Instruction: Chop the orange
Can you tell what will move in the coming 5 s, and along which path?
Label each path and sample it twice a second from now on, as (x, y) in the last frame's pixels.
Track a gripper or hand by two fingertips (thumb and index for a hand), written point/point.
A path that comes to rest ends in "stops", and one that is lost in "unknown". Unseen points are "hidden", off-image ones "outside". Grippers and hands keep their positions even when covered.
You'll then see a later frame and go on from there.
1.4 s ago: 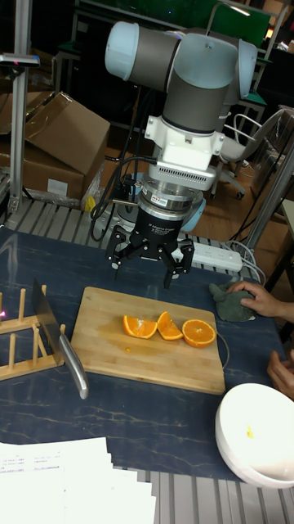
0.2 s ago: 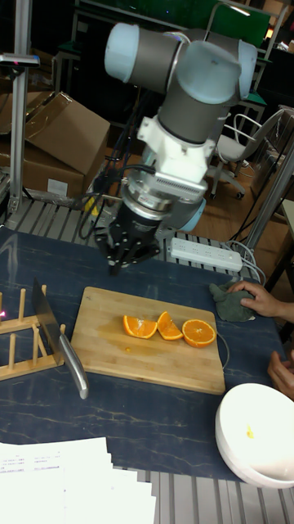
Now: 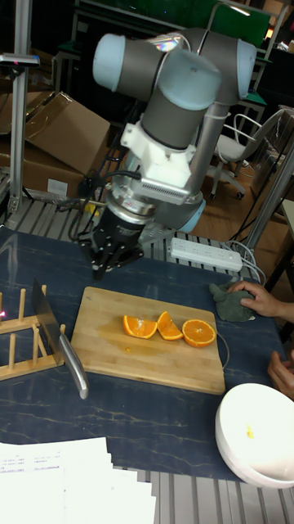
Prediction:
steel cleaver knife: (57, 339) (57, 339) (57, 339) (57, 339) (57, 339) (57, 339) (57, 339) (57, 339) (57, 339) (57, 339) (55, 324)
black two-finger gripper: (96, 279)/(100, 280) (98, 280)/(102, 281) (100, 281)/(104, 282) (101, 287)/(105, 288) (80, 298)/(90, 299) (63, 307)/(76, 306) (50, 311)/(63, 309) (49, 316)/(61, 313) (47, 324)/(57, 321) (48, 328)/(56, 326) (47, 312)/(53, 310)

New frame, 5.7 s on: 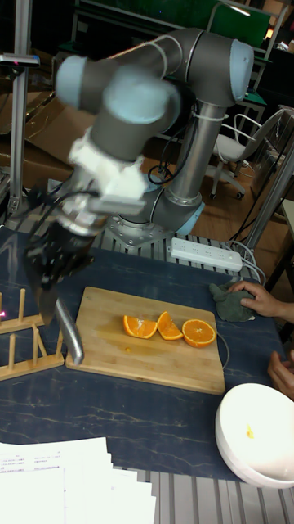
steel cleaver knife: (52, 304) (93, 280) (113, 297) (133, 315) (135, 330) (126, 335) (118, 336) (112, 336) (110, 337) (115, 335) (130, 330)
black two-finger gripper: (45, 289)/(49, 289) (88, 263)/(92, 264) (109, 279)/(113, 279) (129, 294)/(134, 295) (131, 306)/(136, 307) (122, 311)/(127, 312) (114, 312)/(119, 313) (109, 313)/(114, 314) (108, 314)/(113, 315) (113, 312)/(118, 313) (127, 309)/(132, 310)
human hand on the right: (292, 350)/(275, 352) (292, 350)/(275, 352) (292, 350)/(275, 352) (292, 350)/(275, 351) (292, 350)/(274, 351) (292, 344)/(268, 349) (292, 335)/(258, 346) (292, 333)/(251, 347) (292, 342)/(252, 355) (291, 348)/(251, 359) (290, 348)/(250, 359)

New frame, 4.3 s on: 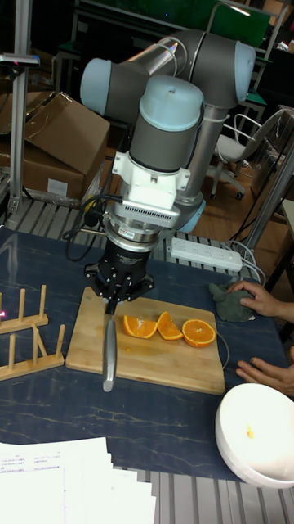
steel cleaver knife: (109, 338) (124, 332) (139, 327) (148, 325) (147, 328) (146, 332) (145, 332) (144, 329) (143, 325) (141, 326) (140, 328)
black two-finger gripper: (107, 314)/(112, 315) (122, 310)/(127, 311) (136, 306)/(141, 307) (144, 305)/(150, 306) (144, 309)/(149, 310) (143, 312)/(148, 313) (143, 313)/(148, 314) (143, 310)/(148, 311) (143, 307)/(148, 308) (142, 308)/(147, 309) (140, 311)/(145, 312)
human hand on the right: (292, 348)/(252, 360) (291, 348)/(251, 359) (290, 348)/(250, 359) (286, 341)/(248, 351) (278, 323)/(246, 332) (271, 304)/(243, 312) (270, 301)/(244, 308) (278, 321)/(248, 325) (287, 340)/(253, 342) (289, 344)/(254, 346) (288, 344)/(254, 346)

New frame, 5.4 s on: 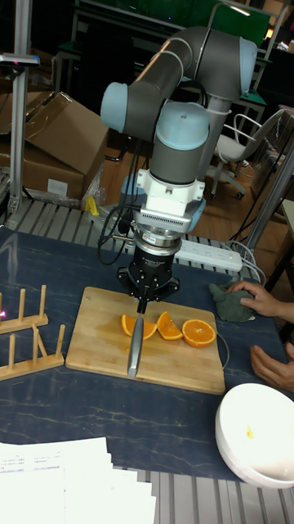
steel cleaver knife: (138, 330) (137, 333) (136, 336) (135, 339) (133, 341) (131, 343) (130, 346) (130, 338) (133, 317) (107, 305) (73, 296)
orange piece: (130, 326) (130, 326) (130, 326) (128, 327) (126, 328) (124, 329) (118, 331) (115, 332) stops
orange piece: (147, 330) (147, 330) (147, 330) (146, 330) (144, 331) (142, 332) (144, 336) (146, 338) stops
black two-finger gripper: (139, 313)/(144, 314) (137, 316)/(142, 316) (136, 318)/(141, 319) (134, 321)/(139, 322) (132, 324)/(137, 324) (130, 326)/(135, 327) (129, 327)/(134, 328) (129, 319)/(134, 320) (131, 298)/(136, 298) (104, 287)/(108, 287) (68, 279)/(73, 278)
human hand on the right: (288, 344)/(254, 346) (288, 344)/(254, 346) (288, 344)/(254, 347) (288, 344)/(254, 347) (288, 344)/(254, 347) (288, 344)/(254, 347) (288, 344)/(254, 347) (288, 344)/(255, 346) (286, 341)/(255, 344) (270, 326)/(243, 329) (250, 308)/(227, 311)

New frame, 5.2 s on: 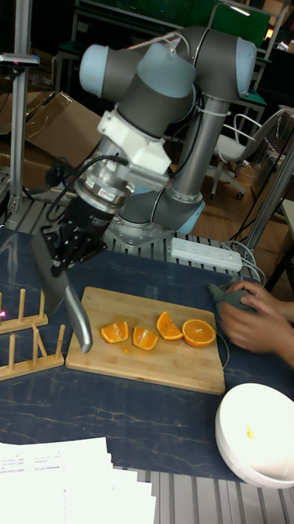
steel cleaver knife: (59, 292) (58, 307) (57, 321) (56, 334) (55, 338) (55, 339) (52, 339) (48, 340) (45, 340) stops
orange piece: (115, 332) (115, 332) (115, 332) (115, 332) (117, 332) (119, 331) (122, 331) (127, 331) (132, 331) stops
orange piece: (145, 338) (145, 339) (155, 344) (179, 356) (184, 358) stops
wooden peg rack: (26, 338) (26, 338) (26, 338) (26, 338) (26, 338) (26, 338) (26, 337) (26, 334) (27, 331) stops
black two-finger gripper: (54, 276)/(58, 275) (52, 291)/(56, 290) (50, 305)/(54, 304) (48, 317)/(52, 317) (46, 323)/(51, 322) (45, 326)/(50, 325) (42, 326)/(55, 322) (39, 323)/(66, 316) (35, 321)/(76, 309) (55, 304)/(96, 294) (80, 284)/(119, 276)
human hand on the right: (242, 300)/(221, 304) (175, 317)/(153, 316) (145, 333)/(122, 330) (170, 346)/(144, 347) (154, 339)/(129, 340) (127, 328)/(104, 328) (144, 318)/(123, 318) (190, 310)/(171, 309) (237, 301)/(219, 300) (245, 300)/(230, 301) (243, 301)/(232, 305)

